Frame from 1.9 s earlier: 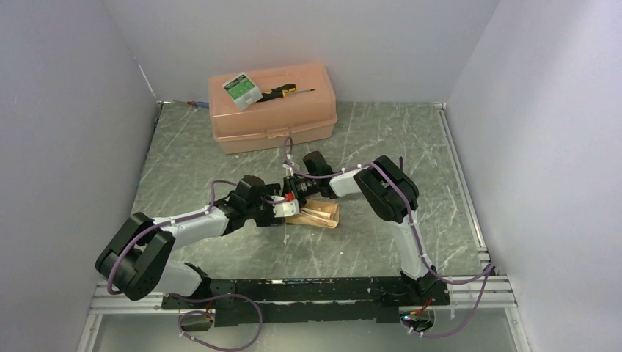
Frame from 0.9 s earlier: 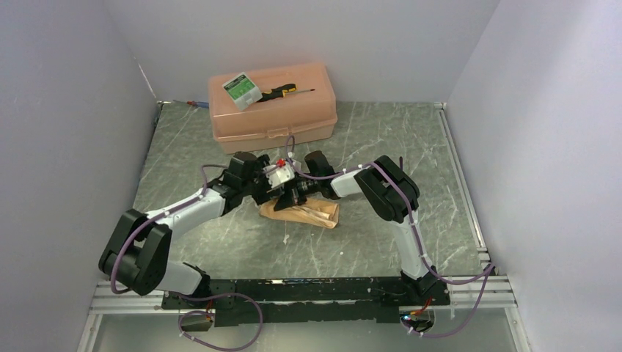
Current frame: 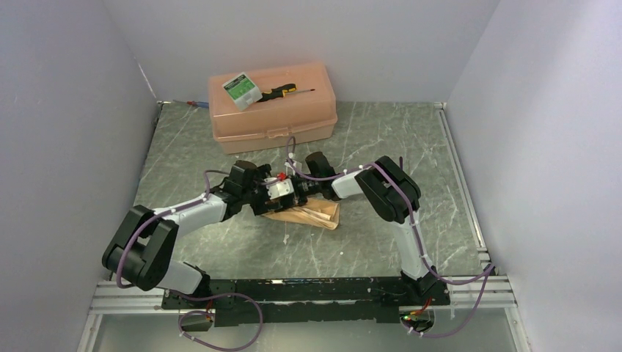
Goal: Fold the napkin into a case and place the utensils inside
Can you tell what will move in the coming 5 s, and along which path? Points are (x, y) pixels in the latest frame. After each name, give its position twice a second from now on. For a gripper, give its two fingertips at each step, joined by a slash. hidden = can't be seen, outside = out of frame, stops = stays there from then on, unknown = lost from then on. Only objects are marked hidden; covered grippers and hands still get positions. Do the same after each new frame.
robot's left gripper: (264, 178)/(271, 202) (269, 183)/(273, 200) (272, 193)/(273, 202) (266, 198)/(266, 200) (269, 192)/(269, 192) (272, 194)/(272, 195) (271, 201)/(271, 201) (271, 198)/(271, 198) (270, 208)/(270, 208) stops
robot's right gripper: (276, 212)/(277, 212) (277, 213)/(278, 213) (277, 213)/(278, 213) (279, 215)/(279, 215) (278, 214)/(279, 214) (278, 211)/(279, 211) (276, 208)/(277, 208) (273, 206)/(273, 207) (273, 207)/(273, 207) (287, 193)/(292, 195) (312, 204)/(321, 197)

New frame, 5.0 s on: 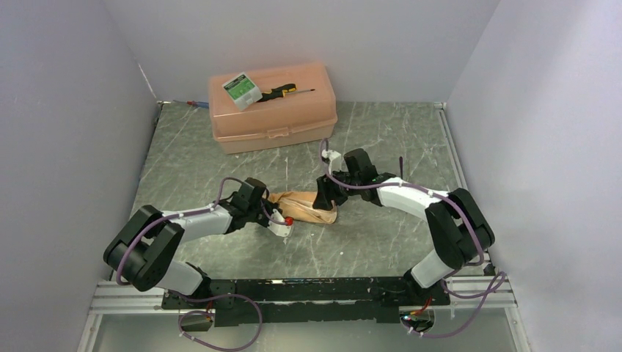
robot's left gripper: (271, 208)/(271, 208) (271, 208)/(271, 208) (271, 208)/(271, 208) (271, 207)/(271, 207) (270, 205)/(269, 210) (281, 205)/(279, 215) (292, 207)/(290, 214) stops
robot's right gripper: (313, 206)/(322, 199) (314, 220)/(323, 207) (316, 217)/(316, 216) (314, 203)/(314, 202) (315, 207)/(315, 207) (314, 208)/(314, 208) (312, 212)/(313, 211) (313, 203)/(319, 201) (327, 194)/(328, 194) (316, 209)/(316, 209) (315, 206)/(315, 206)

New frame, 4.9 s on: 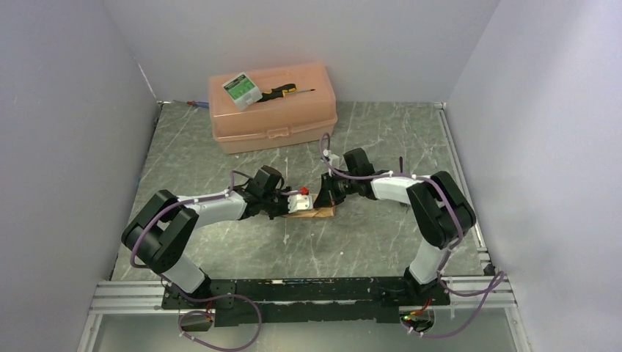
robot's left gripper: (291, 207)/(291, 210) (291, 207)/(291, 210) (289, 206)/(290, 209) (288, 203)/(288, 206) (281, 200)/(282, 204) (273, 201)/(274, 203) (275, 198)/(275, 200) (273, 199)/(273, 200) (263, 178)/(269, 188) (260, 189)/(265, 199) (262, 191)/(263, 192)
robot's right gripper: (314, 205)/(314, 205) (317, 207)/(317, 207) (297, 206)/(297, 206) (296, 207)/(296, 207) (296, 206)/(296, 206) (296, 207)/(296, 207) (286, 204)/(286, 204) (279, 206)/(279, 206) (279, 205)/(279, 205) (277, 206)/(277, 206) (271, 202)/(271, 202)

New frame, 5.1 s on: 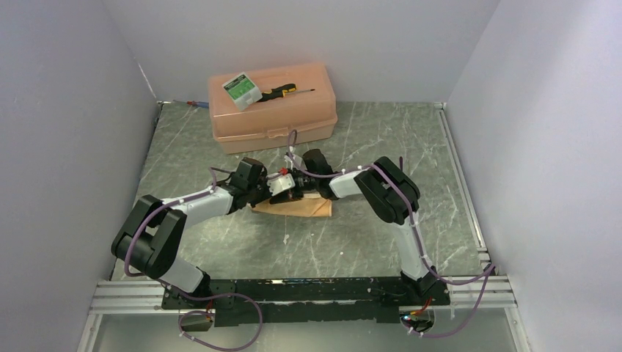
robot's left gripper: (262, 192)/(262, 192) (265, 198)/(265, 198) (263, 195)/(263, 195) (265, 196)/(265, 196) (270, 200)/(270, 200) (265, 202)/(265, 203) (262, 197)/(262, 204) (257, 188)/(258, 213) (260, 198)/(252, 222) (265, 191)/(255, 213) (263, 202)/(259, 209)

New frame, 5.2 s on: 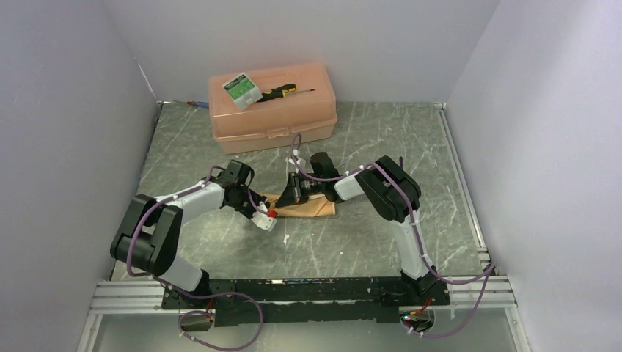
orange napkin: (298, 205) (300, 206) (288, 208) (284, 208) (281, 207) (279, 207) (280, 209) (289, 224) (284, 234) (282, 231) (281, 227)
robot's left gripper: (263, 205)/(261, 208) (263, 208)/(263, 208) (249, 215)/(248, 215) (247, 214)/(247, 215) (246, 214)/(246, 214) (245, 206)/(245, 206) (245, 186)/(245, 186) (254, 212)/(254, 212) (252, 223)/(252, 223) (251, 220)/(251, 220) (252, 217)/(252, 217)
robot's right gripper: (276, 206)/(276, 206) (291, 196)/(296, 192) (305, 208)/(321, 185) (307, 213)/(319, 187) (298, 233)/(302, 207) (286, 212)/(288, 201) (285, 207)/(285, 206) (298, 236)/(298, 235) (299, 248)/(299, 241) (308, 228)/(316, 213) (271, 218)/(271, 218)

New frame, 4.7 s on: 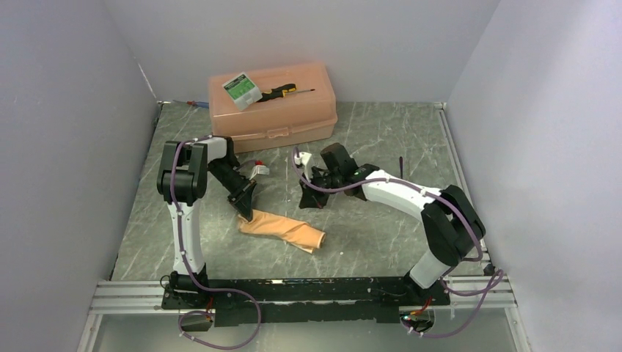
dark purple fork: (401, 182) (401, 182) (401, 182) (401, 182) (401, 182) (401, 182) (399, 181) (382, 178) (353, 180) (332, 173) (297, 175)
robot's left gripper: (252, 219)/(252, 219) (252, 217)/(252, 217) (243, 203)/(252, 205) (233, 202)/(247, 211) (220, 170)/(236, 181) (184, 144)/(207, 152) (188, 145)/(210, 152) (188, 146)/(210, 153) (188, 148)/(210, 154) (211, 148)/(229, 158) (243, 145)/(247, 175)
robot's right gripper: (299, 207)/(299, 207) (268, 231)/(268, 231) (267, 233)/(267, 233) (265, 228)/(265, 228) (296, 174)/(314, 163) (376, 161)/(401, 171) (392, 174)/(406, 180) (392, 174)/(394, 176) (357, 177)/(357, 177) (334, 170)/(334, 170) (295, 169)/(296, 169)

